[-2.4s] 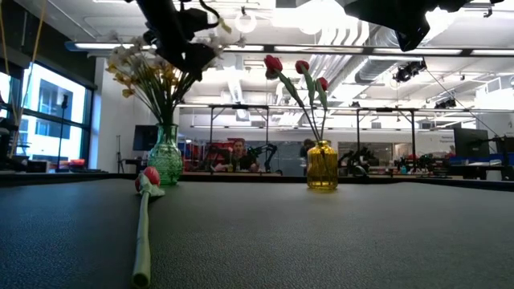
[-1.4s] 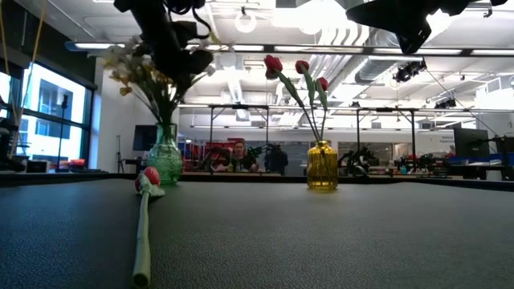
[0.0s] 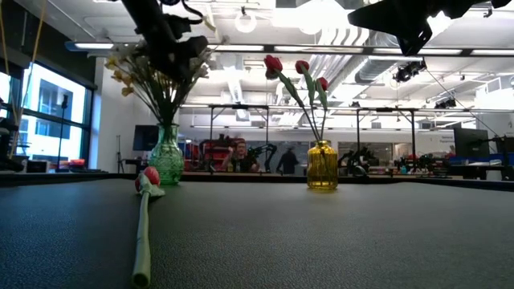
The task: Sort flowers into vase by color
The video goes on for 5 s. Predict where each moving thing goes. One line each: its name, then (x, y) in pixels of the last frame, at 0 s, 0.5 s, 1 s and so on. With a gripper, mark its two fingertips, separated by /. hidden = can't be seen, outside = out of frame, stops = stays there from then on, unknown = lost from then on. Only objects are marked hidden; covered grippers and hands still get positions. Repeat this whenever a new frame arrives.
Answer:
red tulip: (145, 206) (145, 206) (145, 206) (145, 206) (145, 206) (145, 206) (151, 202) (247, 126) (288, 78) (326, 36) (322, 52)
white flower sprig: (187, 83) (183, 93) (182, 96) (184, 95) (185, 95) (185, 95) hidden (188, 96) stops
left gripper: (185, 84)/(189, 83) (177, 95)/(184, 93) (174, 79)/(183, 76) (174, 45)/(185, 41) outside (105, 43)/(111, 28) (113, 79)/(120, 64) (123, 71)/(128, 53) (146, 76)/(152, 58) (168, 80)/(176, 63) (172, 76)/(180, 58)
right gripper: (348, 18)/(348, 14) (348, 18)/(348, 14) (348, 18)/(348, 14) (348, 18)/(348, 14) (320, 41)/(323, 40) (186, 137)/(206, 152) (134, 203)/(157, 199) (266, 130)/(271, 130) (295, 69)/(298, 67) (324, 14)/(324, 10) (320, 35)/(321, 31)

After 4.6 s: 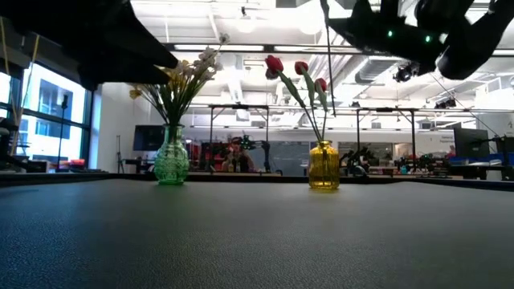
red tulip: (328, 40) (321, 55) (314, 71) (316, 74) (312, 81) (307, 107) (312, 103) (312, 111) stops
left gripper: (170, 80)/(178, 63) (173, 75)/(180, 57) (175, 71)/(182, 51) (174, 69)/(181, 50) (174, 69)/(181, 50) (174, 69)/(181, 50) (178, 66)/(185, 47) (199, 49)/(204, 34) (155, 42)/(156, 31) (136, 50)/(134, 43) (137, 73)/(137, 69)
right gripper: (326, 22)/(327, 19) (318, 38)/(319, 35) (311, 53)/(312, 50) (312, 54)/(312, 51) (306, 65)/(307, 61) (305, 98)/(307, 95) (329, 87)/(333, 85) (385, 26)/(389, 20) (412, 36)/(414, 31) (411, 44)/(413, 39) (394, 51)/(396, 46)

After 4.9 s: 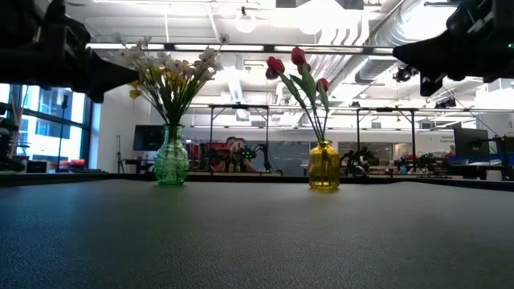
left gripper: (139, 76)/(139, 73) (128, 58)/(128, 54) (130, 71)/(130, 67) (130, 71)/(130, 67) (126, 66)/(126, 62) (122, 61)/(122, 57) stops
right gripper: (392, 54)/(394, 49) (402, 41)/(405, 35) (392, 66)/(394, 62) (390, 87)/(391, 82) (391, 79)/(393, 74) (393, 71)/(395, 66) (397, 67)/(399, 62) (404, 67)/(406, 62) (412, 67)/(414, 62) (416, 67)/(418, 63) (416, 67)/(418, 63)

